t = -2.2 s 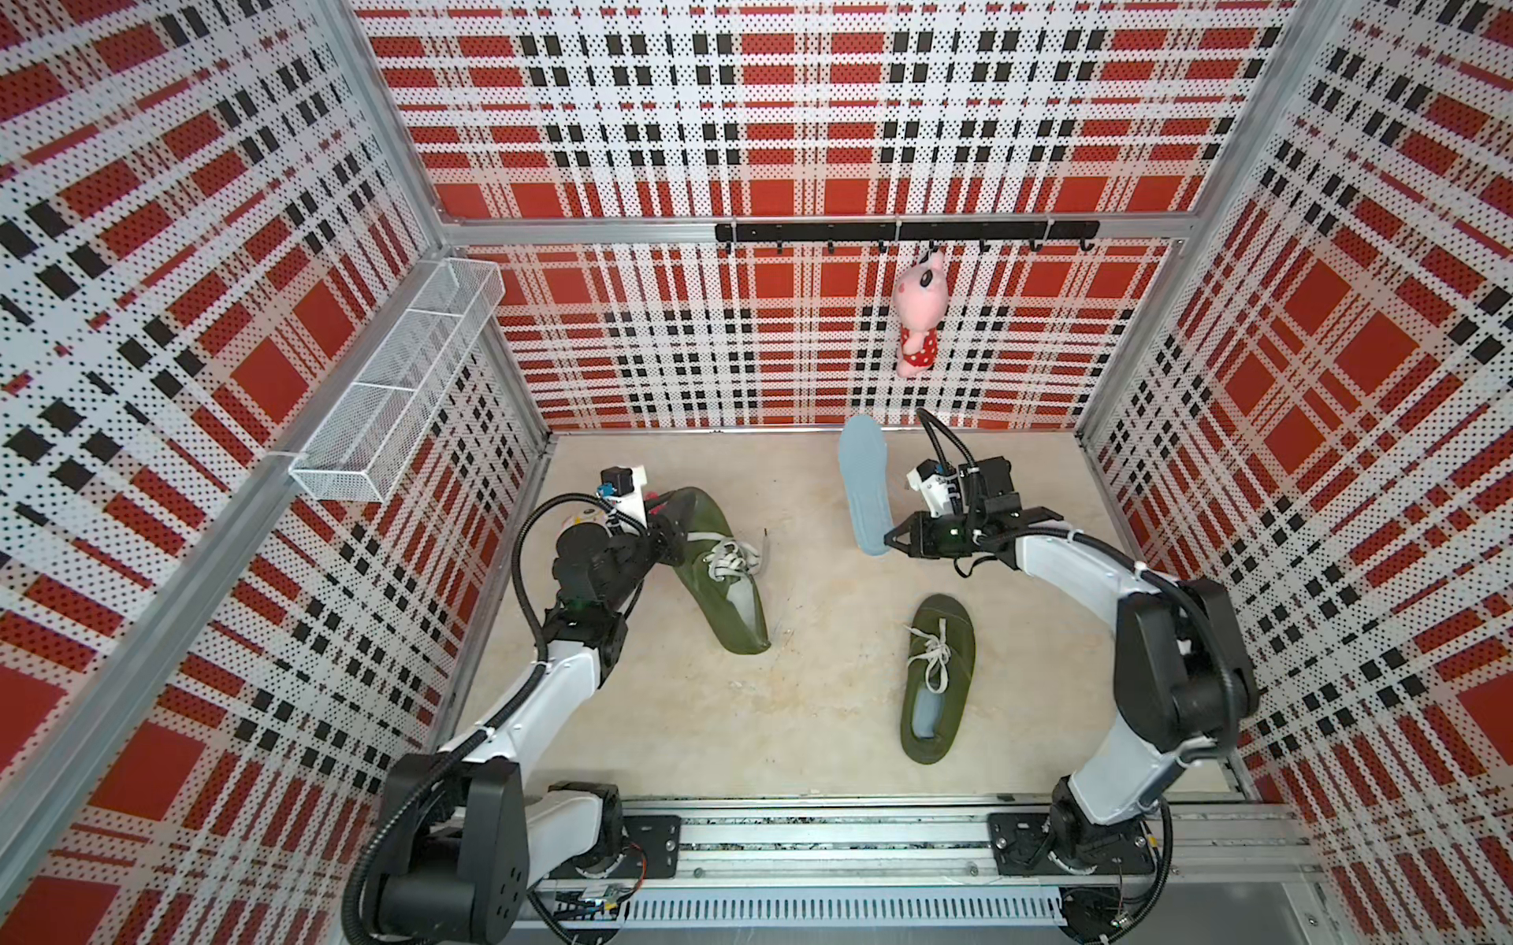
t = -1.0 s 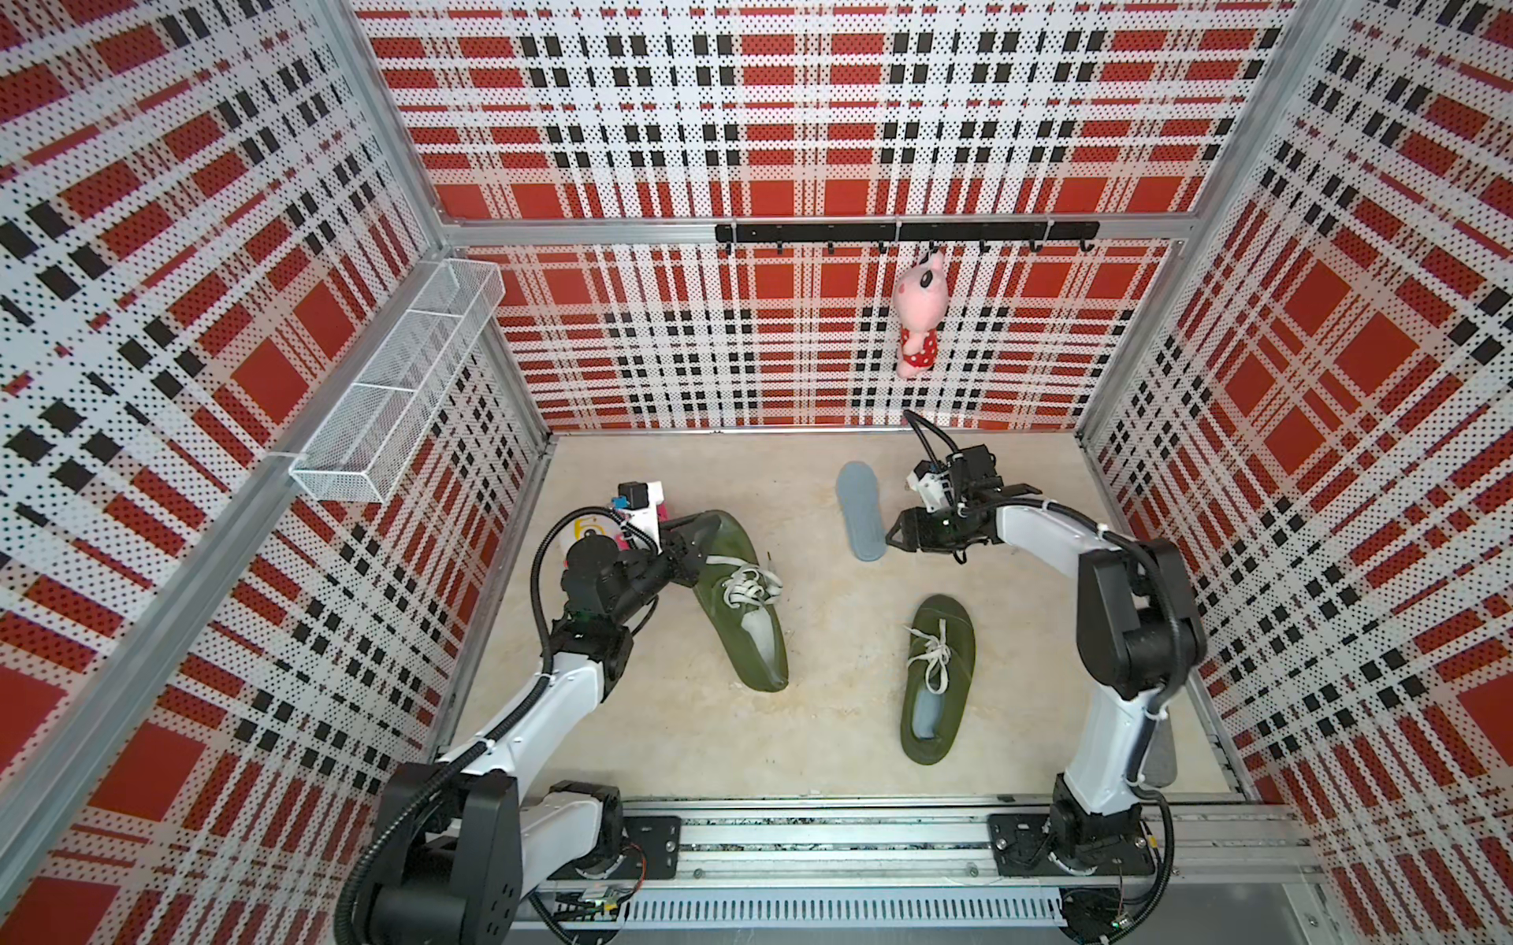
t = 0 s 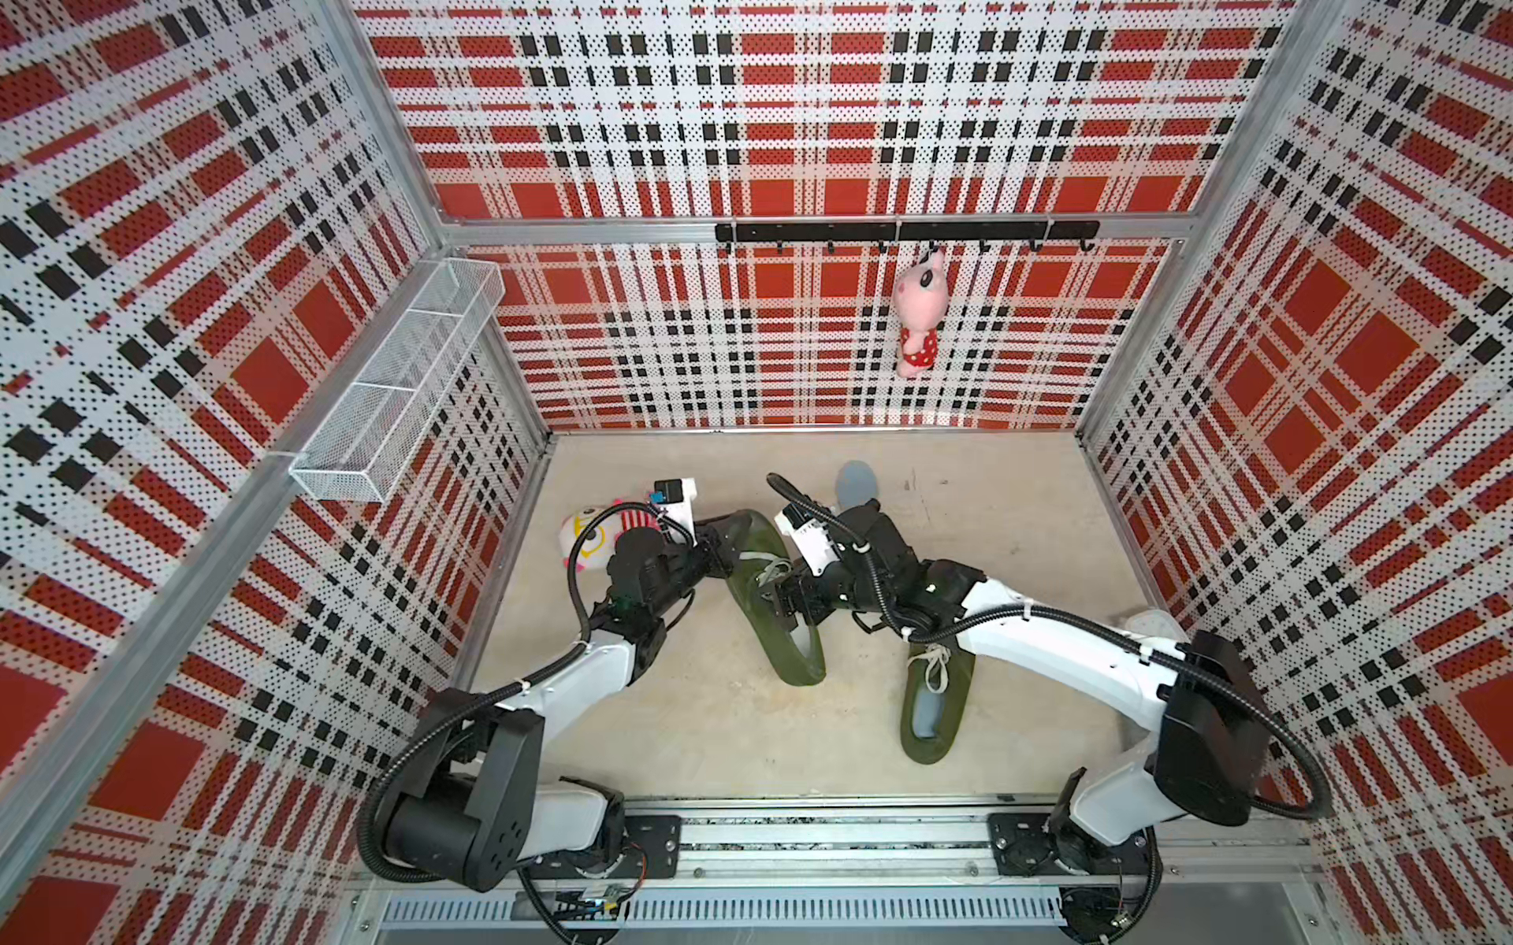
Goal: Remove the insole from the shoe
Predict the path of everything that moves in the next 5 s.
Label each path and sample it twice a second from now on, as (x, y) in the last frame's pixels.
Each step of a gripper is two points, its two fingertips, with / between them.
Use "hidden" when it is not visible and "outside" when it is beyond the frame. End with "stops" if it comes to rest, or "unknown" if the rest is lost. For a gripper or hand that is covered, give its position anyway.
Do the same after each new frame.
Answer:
olive green shoe with white laces: (775, 598) (776, 597) (780, 591) (761, 546) (738, 517) (726, 523) stops
robot's left gripper: (737, 518)/(749, 518) (739, 519)/(751, 518) (663, 487)/(698, 488) (560, 496)/(605, 490) (576, 518)/(619, 514) (580, 527)/(623, 521) (579, 527)/(623, 520) (580, 528)/(623, 520) (583, 529)/(625, 519) (585, 530)/(627, 520) (652, 535)/(694, 533)
robot's right gripper: (754, 596)/(795, 566) (774, 591)/(777, 589) (784, 582)/(787, 580) (760, 528)/(763, 527) (741, 504)/(744, 504) (728, 511)/(731, 511) (729, 513)/(732, 513) (726, 515)/(729, 515) (715, 514)/(734, 515) (712, 494)/(759, 495) (785, 502)/(839, 501)

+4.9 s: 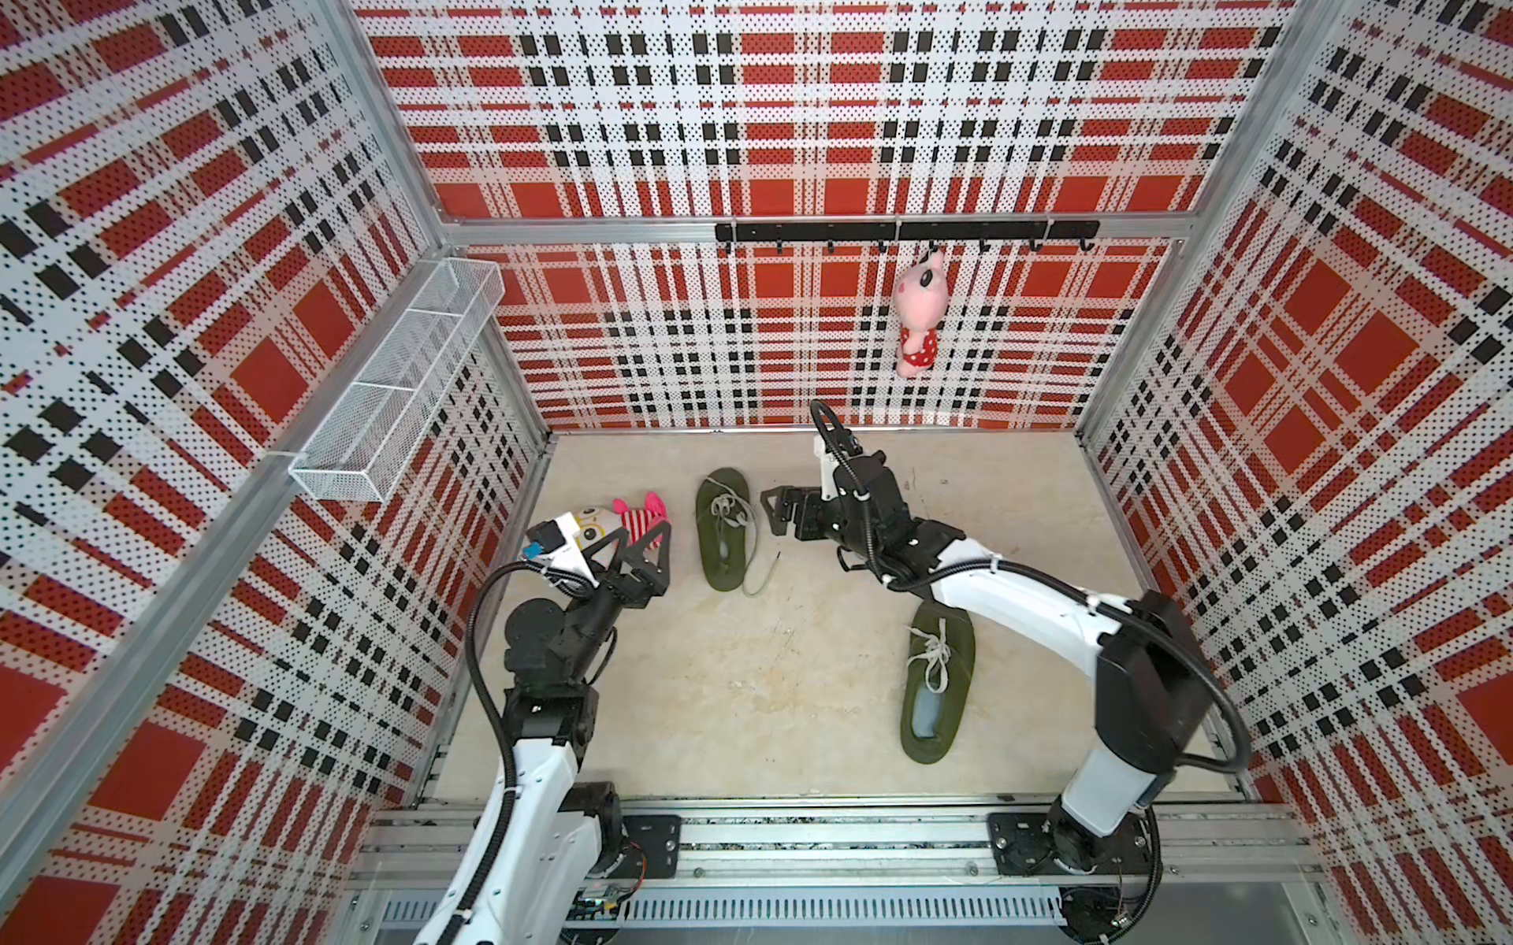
olive green shoe with white laces: (936, 678) (936, 678) (927, 675) (881, 659) (839, 654) stops
light blue insole: (934, 683) (934, 683) (925, 680) (880, 664) (839, 658) stops
robot's left gripper: (626, 531)/(667, 526) (732, 548)/(777, 555) (741, 549)/(789, 557) (726, 541)/(774, 546) (697, 536)/(742, 536) (688, 539)/(734, 538) (663, 535)/(705, 527) (621, 559)/(657, 541) (609, 568)/(645, 547) stops
robot's right gripper: (765, 495)/(816, 494) (887, 587)/(946, 592) (910, 659)/(942, 665) (895, 634)/(899, 635) (831, 637)/(835, 637) (808, 634)/(847, 625) (803, 599)/(832, 572) (786, 621)/(801, 587) (792, 637)/(803, 602) (798, 628)/(803, 607) (802, 625)/(805, 614)

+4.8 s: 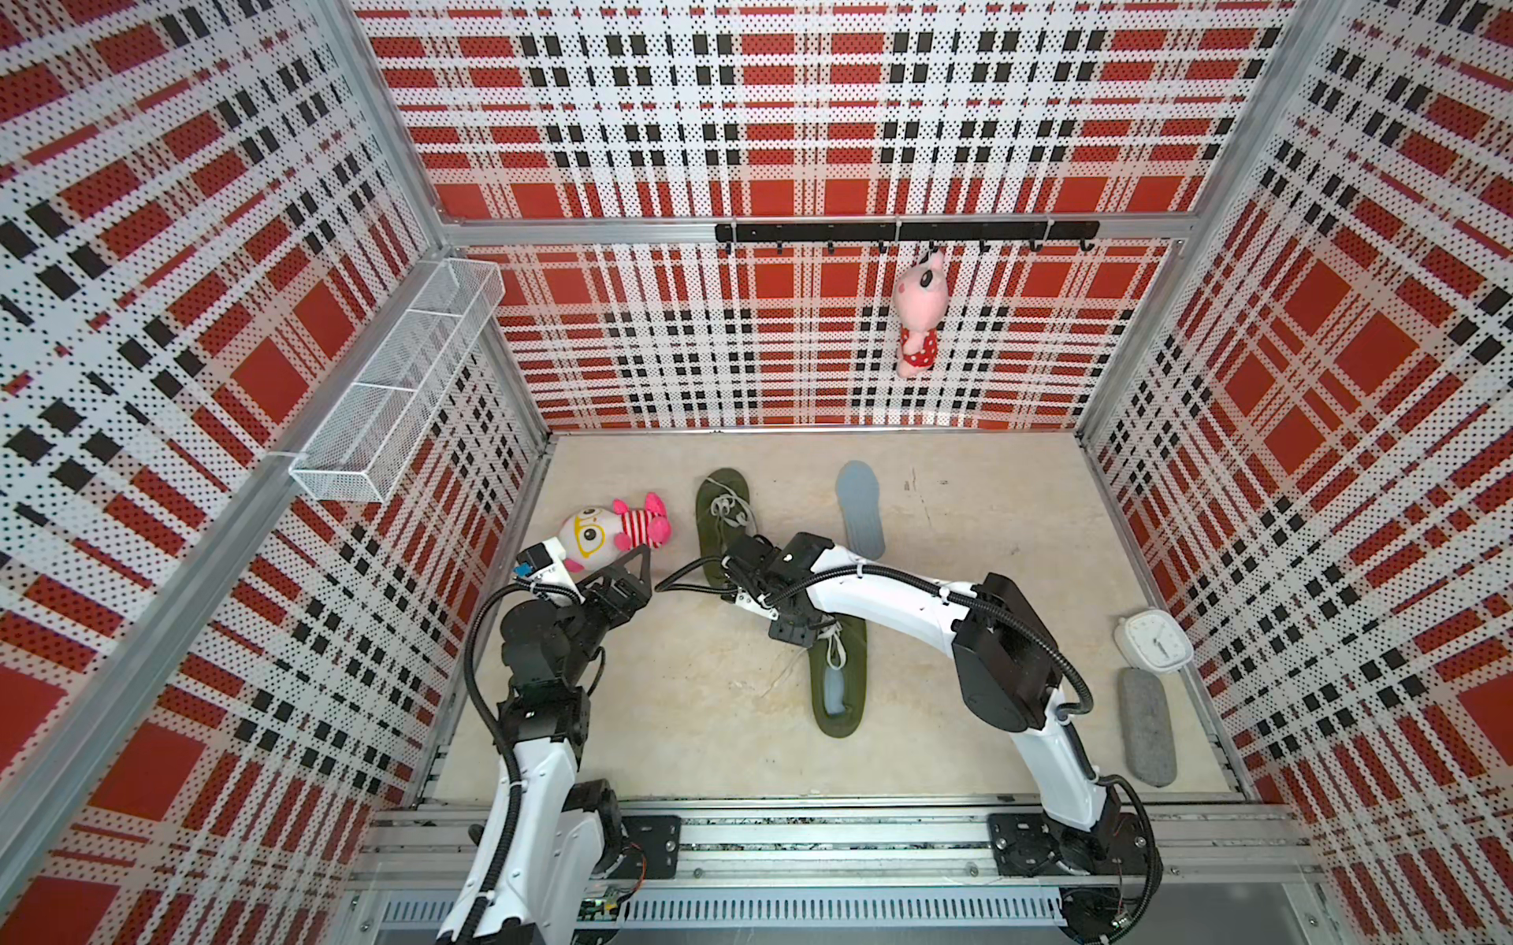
robot's left gripper: (608, 570)/(645, 549) (607, 568)/(645, 548) (616, 569)/(653, 550) (668, 581)/(706, 566) (681, 586)/(720, 573) (723, 599)/(762, 599) (777, 632)/(820, 644) (807, 621)/(841, 630) (753, 652)/(783, 656) (772, 673)/(803, 683) (780, 661)/(791, 665)
robot's right gripper: (800, 628)/(805, 608) (801, 619)/(801, 617) (790, 579)/(790, 578) (809, 535)/(810, 534) (840, 505)/(841, 504) (914, 568)/(915, 568) (924, 560)/(960, 563) stops

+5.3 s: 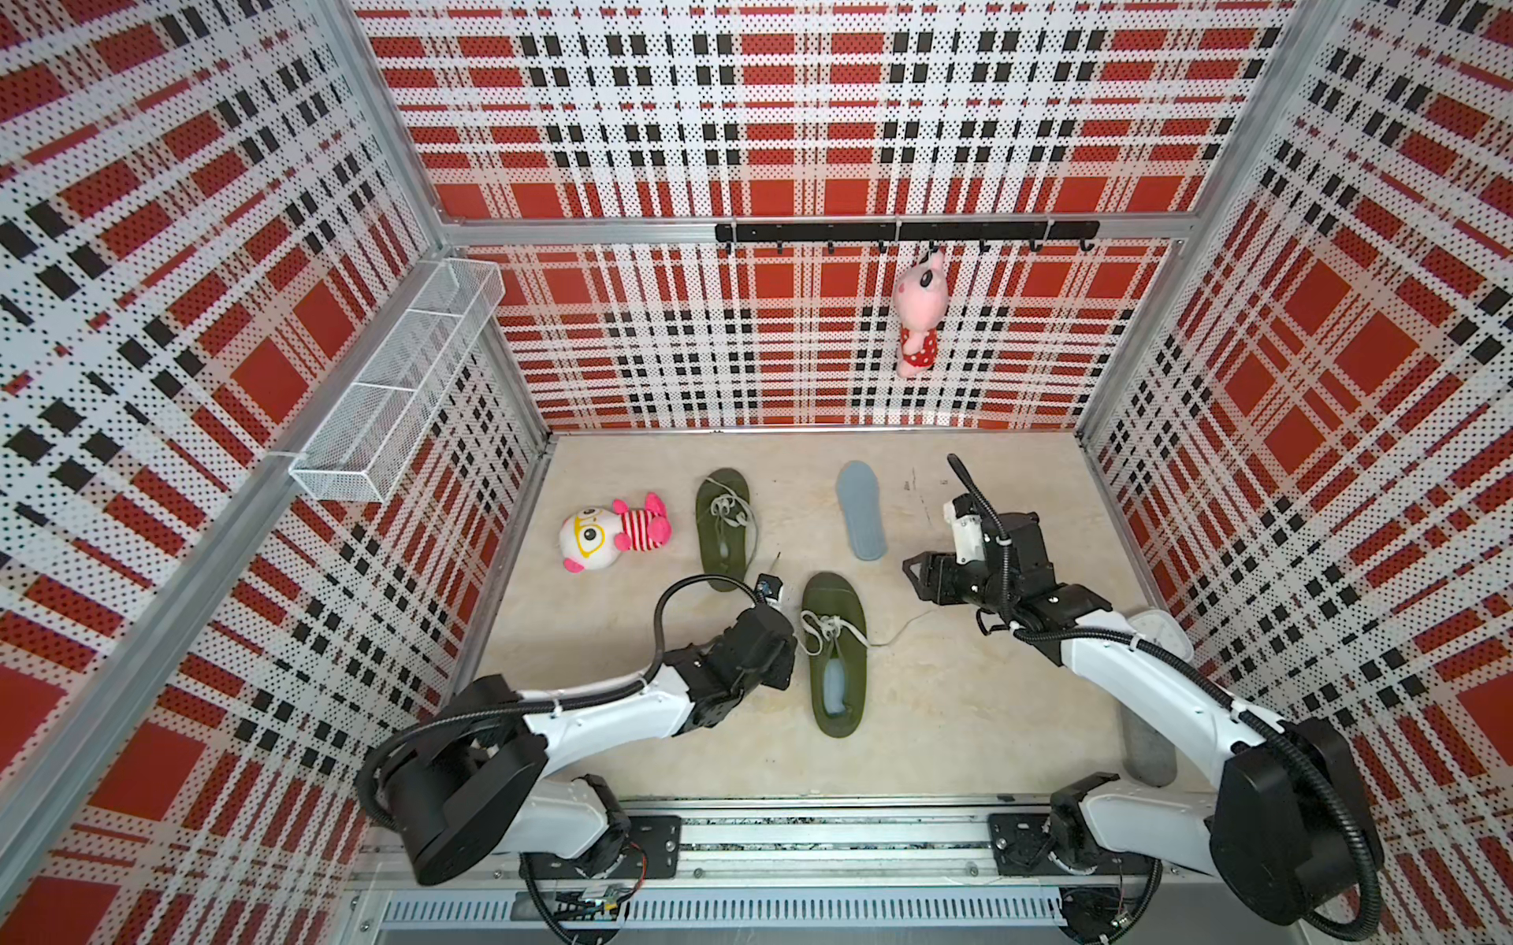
robot's left gripper: (776, 639)/(778, 640) (712, 651)/(727, 650) (728, 621)/(752, 622) (787, 620)/(808, 625) (793, 620)/(814, 624) (822, 618)/(841, 624) (830, 607)/(848, 614) (822, 603)/(839, 613) (827, 614)/(841, 622) (831, 620)/(835, 622) (821, 622)/(822, 623)
robot's right gripper: (905, 566)/(938, 564) (858, 606)/(887, 597) (832, 618)/(852, 617) (829, 621)/(840, 623) (841, 623)/(842, 623) (854, 633)/(855, 633) (847, 624)/(849, 624) (844, 619)/(845, 619) (844, 619)/(845, 619) (846, 619)/(847, 619) (867, 643)/(868, 643)

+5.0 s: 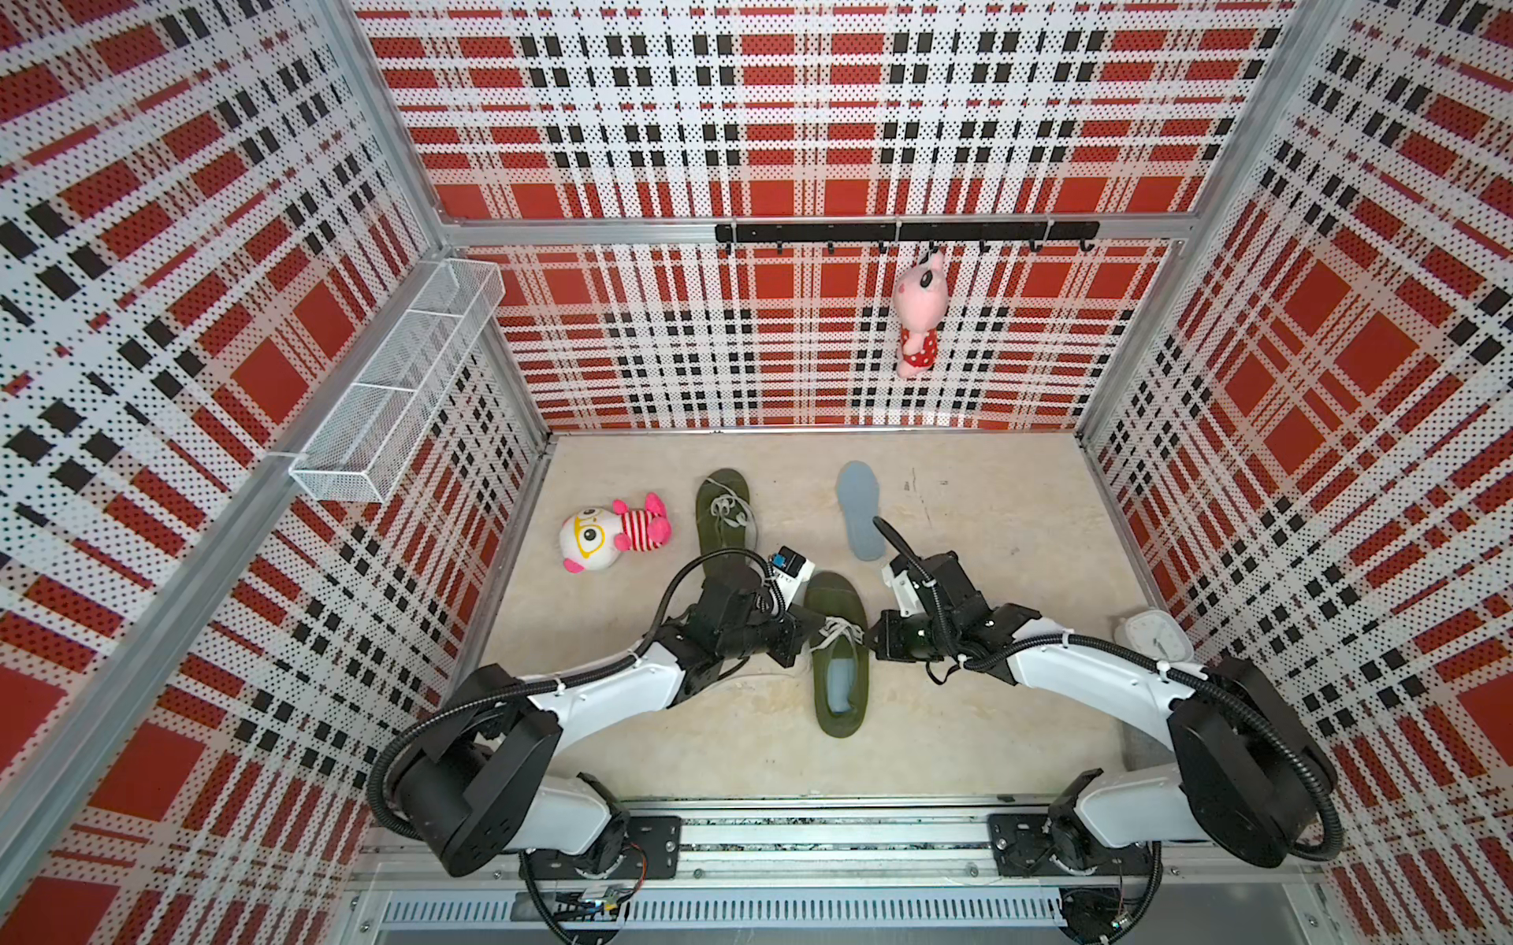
robot's left gripper: (822, 621)/(824, 622) (820, 620)/(821, 621) (819, 620)/(820, 621) (816, 619)/(818, 619) (814, 622)/(815, 622) (797, 627)/(798, 627) (789, 623)/(790, 623) (791, 622)/(792, 623) (780, 628)/(782, 628) (773, 627)/(776, 628) (750, 610)/(780, 616)
robot's right gripper: (865, 640)/(866, 640) (859, 627)/(886, 617) (827, 623)/(854, 600) (819, 605)/(847, 583) (827, 549)/(865, 537) (867, 479)/(911, 476) (838, 617)/(875, 599) (833, 623)/(870, 608) (884, 596)/(921, 587) (988, 594)/(1034, 597) (888, 607)/(937, 599)

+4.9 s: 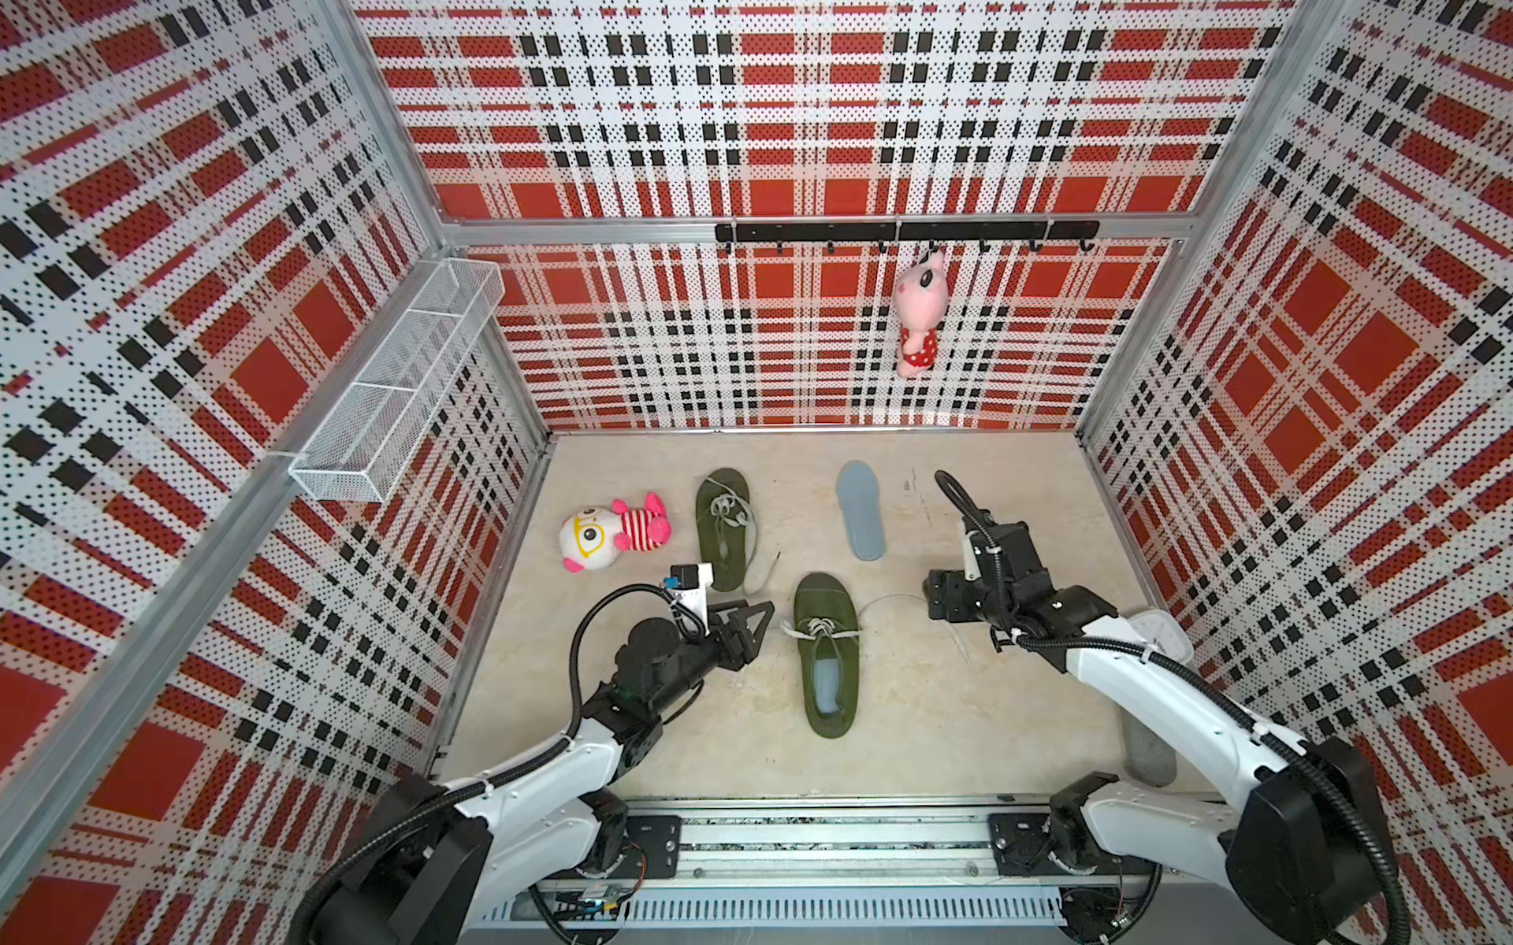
robot's left gripper: (747, 605)/(773, 608) (779, 663)/(815, 674) (779, 669)/(810, 673) (791, 658)/(800, 658) (780, 651)/(814, 654) (793, 577)/(823, 573) (820, 564)/(844, 558) (829, 565)/(840, 562) (814, 554)/(825, 555) stops
robot's right gripper: (924, 587)/(973, 585) (836, 663)/(887, 647) (842, 675)/(891, 665) (875, 654)/(894, 652) (878, 655)/(884, 655) (880, 658)/(884, 657) (880, 658)/(884, 657) (880, 658)/(886, 658) (869, 637)/(900, 631) (843, 661)/(850, 659) (834, 664)/(847, 660)

